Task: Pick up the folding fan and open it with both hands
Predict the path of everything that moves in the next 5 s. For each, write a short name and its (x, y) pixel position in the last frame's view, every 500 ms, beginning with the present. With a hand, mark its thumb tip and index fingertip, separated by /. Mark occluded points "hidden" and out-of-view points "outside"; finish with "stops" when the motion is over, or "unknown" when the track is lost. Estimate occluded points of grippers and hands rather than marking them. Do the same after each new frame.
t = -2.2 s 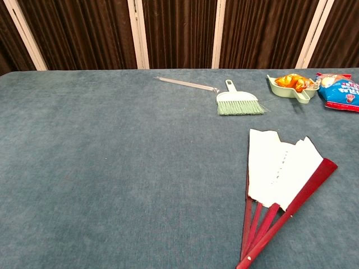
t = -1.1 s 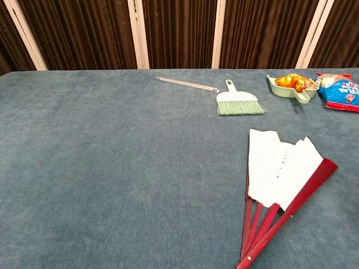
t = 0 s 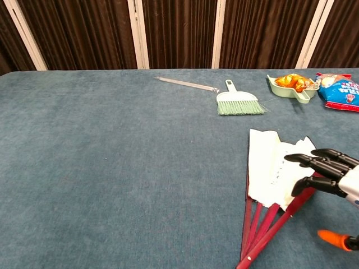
paper folding fan with red ribs: (279, 182) (279, 182) (280, 182) (281, 183) (281, 185) (284, 186) (288, 187) (282, 151) (259, 87) (218, 59) (178, 68)
right robot hand: (319, 233)/(294, 194) (309, 230)/(291, 201) (299, 228)/(287, 206) (294, 222)/(290, 208) (292, 221)/(291, 210) (291, 220)/(293, 211) (292, 214)/(300, 210) (292, 161)/(298, 151) (252, 67)/(256, 52) (194, 26)/(198, 12) (153, 34)/(156, 17)

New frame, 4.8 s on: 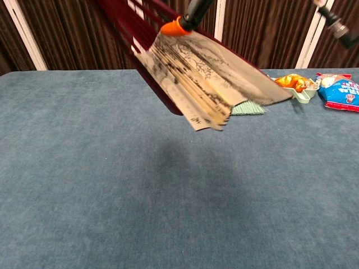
paper folding fan with red ribs: (188, 64) (163, 73) (140, 78) (141, 77) (154, 75) (180, 73) (181, 63) (176, 48) (175, 47) stops
left robot hand: outside (74, 113)/(85, 72) (96, 113)/(108, 82) (120, 122)/(125, 96) (130, 115)/(129, 100) (111, 104)/(107, 84) (93, 73)/(84, 54) (86, 48)/(77, 27) (87, 40)/(80, 20) (95, 32)/(90, 15) (93, 23)/(89, 7)
right robot hand: (162, 30)/(165, 14) (139, 40)/(143, 22) (113, 45)/(118, 24) (111, 41)/(117, 21) (125, 36)/(134, 25) (167, 21)/(176, 10) (204, 8)/(211, 0) (219, 6)/(226, 0) (235, 20)/(241, 6) (244, 35)/(251, 20) (248, 42)/(252, 16)

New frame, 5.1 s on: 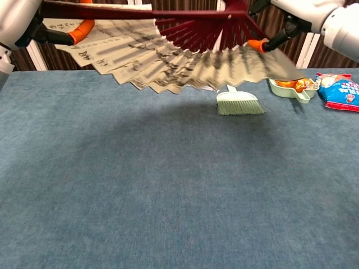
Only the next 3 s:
paper folding fan with red ribs: (176, 45) (181, 61) (186, 64) (226, 105) (238, 122) (238, 138) (238, 138)
left robot hand: (91, 21)/(88, 6) (94, 34)/(99, 11) (88, 23)/(89, 2) (63, 6)/(60, 0) (22, 4)/(14, 0) outside outside
right robot hand: (248, 43)/(252, 15) (263, 62)/(264, 38) (282, 82)/(265, 38) (303, 92)/(277, 43) (322, 105)/(293, 54) (358, 109)/(334, 56) outside

